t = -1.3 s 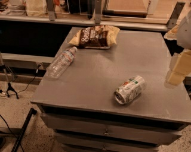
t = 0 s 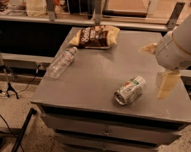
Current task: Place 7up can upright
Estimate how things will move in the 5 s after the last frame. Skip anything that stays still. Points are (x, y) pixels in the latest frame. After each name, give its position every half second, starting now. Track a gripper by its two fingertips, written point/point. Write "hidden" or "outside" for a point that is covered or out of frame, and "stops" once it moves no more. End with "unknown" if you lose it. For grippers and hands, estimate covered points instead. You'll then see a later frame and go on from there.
silver 7up can: (130, 90) (130, 90) (130, 90) (130, 90) (130, 90) (130, 90) (130, 90) (131, 90) (138, 85) (145, 79) (148, 76)
robot gripper with yellow fingers: (139, 50)/(160, 99) (126, 60)/(155, 104) (113, 69)/(149, 110) (109, 72)/(146, 111) (109, 77)/(141, 111) (111, 81)/(136, 109) (113, 85)/(130, 107) (114, 85)/(131, 107) (123, 81)/(141, 101) (130, 75)/(148, 95) (133, 71)/(151, 92)

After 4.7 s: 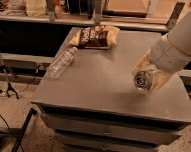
silver 7up can: (148, 77) (149, 75) (150, 73) (153, 70) (160, 62) (160, 60) (152, 63) (148, 66) (145, 69) (142, 72) (140, 74)
robot gripper with yellow fingers: (132, 73)/(151, 94) (133, 70)/(151, 91) (134, 68)/(151, 89) (138, 61)/(152, 83) (148, 47)/(156, 71) (153, 43)/(155, 66) (149, 45)/(147, 65) (147, 49)/(144, 68) (144, 53)/(141, 71) (142, 57)/(139, 73) (140, 57)/(138, 73)

